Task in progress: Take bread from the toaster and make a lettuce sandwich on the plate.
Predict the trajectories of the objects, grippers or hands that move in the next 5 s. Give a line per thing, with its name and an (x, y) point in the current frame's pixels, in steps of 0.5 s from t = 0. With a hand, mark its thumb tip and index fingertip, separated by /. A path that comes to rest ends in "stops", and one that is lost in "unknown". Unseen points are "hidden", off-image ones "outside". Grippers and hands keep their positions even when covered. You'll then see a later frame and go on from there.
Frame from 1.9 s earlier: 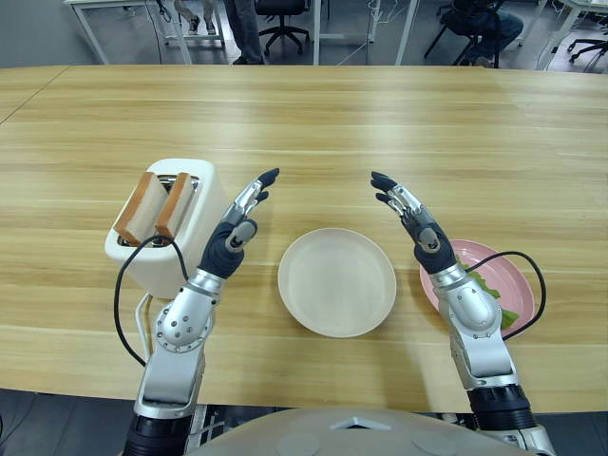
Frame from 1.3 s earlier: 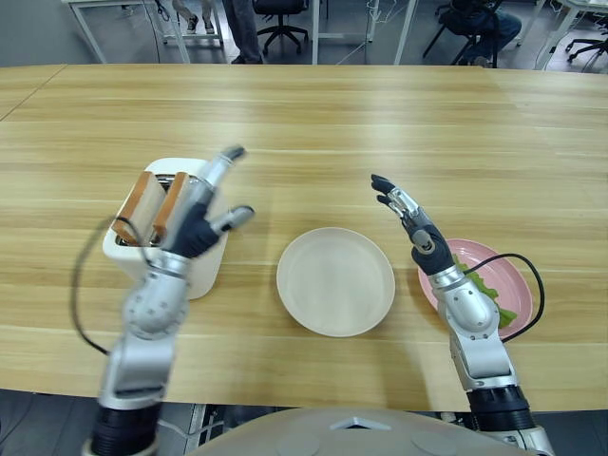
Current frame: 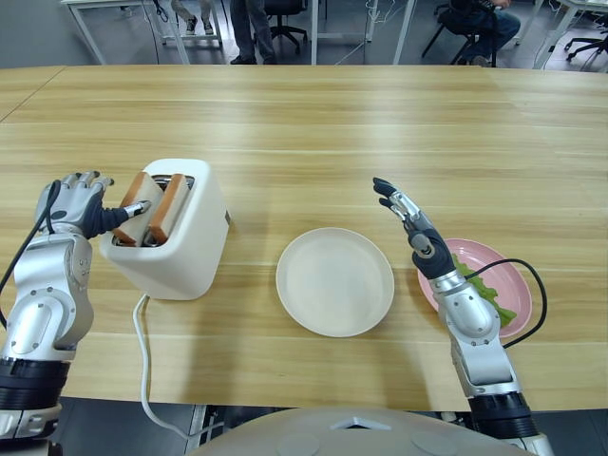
slice of white bread: (142, 214) (148, 216) (125, 175) (102, 134) (243, 162) (325, 239) (339, 280) (342, 303) (343, 301) stops
green lettuce leaf: (478, 297) (478, 297) (478, 297) (478, 297) (478, 297) (478, 297) (480, 287) (475, 273) (435, 258) (395, 242) (366, 241)
beige plate: (337, 282) (337, 282) (337, 282) (337, 282) (337, 282) (337, 282) (340, 290) stops
pink plate: (478, 290) (478, 290) (478, 290) (478, 290) (478, 290) (478, 290) (486, 284) (494, 277) stops
left robot hand: (149, 204)/(113, 180) (159, 209)/(142, 188) (122, 166)/(100, 146) (85, 124)/(58, 104) (225, 146)/(212, 123) (327, 220)/(327, 199) (348, 259)/(350, 240) (345, 274)/(344, 254) (308, 239)/(295, 201) (272, 204)/(247, 148) (242, 186)/(210, 124)
right robot hand: (415, 240)/(373, 179) (415, 240)/(373, 178) (411, 244)/(390, 180) (407, 247)/(406, 183) (463, 281)/(470, 224) (475, 306)/(480, 253) (484, 307)/(482, 269) (486, 299)/(477, 276) (448, 279)/(438, 255) (410, 258)/(400, 234) (383, 257)/(371, 225)

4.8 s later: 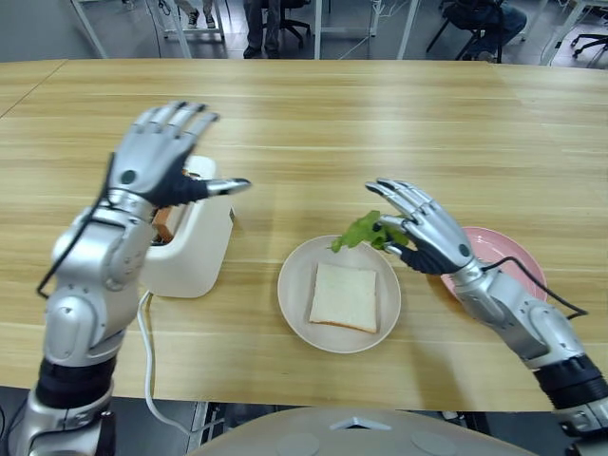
slice of white bread: (176, 211) (174, 210) (173, 209) (172, 208) (180, 204) (184, 168) (260, 192) (319, 233) (352, 275) (349, 279) (346, 284)
green lettuce leaf: (371, 233) (359, 253) (346, 273) (333, 294) stops
left robot hand: (250, 183)/(218, 116) (229, 189)/(198, 136) (209, 195)/(179, 156) (188, 200)/(160, 176) (191, 196)/(175, 175) (188, 154)/(170, 129) (267, 174)/(260, 149) (329, 211)/(327, 191) (364, 247)/(363, 235) (365, 225)/(367, 201) (367, 203)/(371, 167)
right robot hand: (387, 246)/(377, 221) (376, 273)/(361, 231) (366, 301)/(345, 241) (356, 328)/(329, 251) (358, 319)/(333, 239) (376, 298)/(359, 213) (399, 317)/(376, 217) (401, 354)/(364, 256) (390, 396)/(333, 313) (381, 378)/(331, 309) (371, 360)/(329, 305)

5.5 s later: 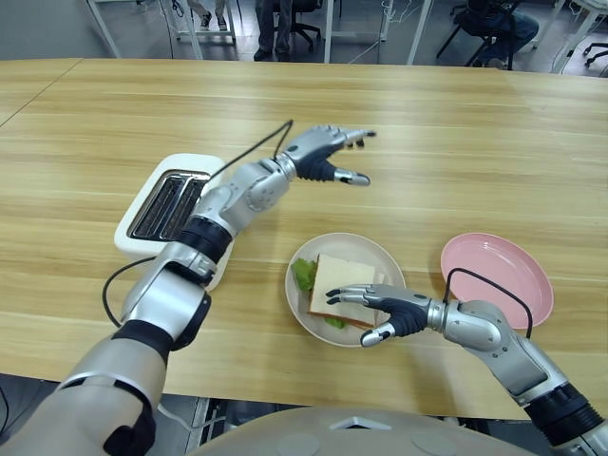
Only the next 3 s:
slice of white bread: (347, 295) (344, 290) (344, 290) (340, 288) (333, 267) (328, 231) (328, 208)
slice of white bread: (343, 289) (340, 281) (340, 281) (337, 279) (329, 257) (325, 220) (324, 198)
green lettuce leaf: (331, 292) (329, 283) (329, 283) (326, 282) (319, 260) (316, 223) (316, 201)
beige plate: (346, 290) (344, 284) (344, 284) (340, 283) (332, 261) (328, 224) (327, 202)
left robot hand: (369, 181)/(375, 133) (302, 155)/(305, 129) (261, 311)/(271, 301) (250, 369)/(260, 359) (279, 321)/(288, 309) (290, 278)/(297, 267) (292, 257)/(298, 246)
right robot hand: (362, 342)/(327, 301) (372, 268)/(352, 233) (393, 358)/(384, 354) (392, 374)/(382, 368) (363, 334)/(353, 323) (338, 289)/(330, 279) (334, 262)/(328, 251)

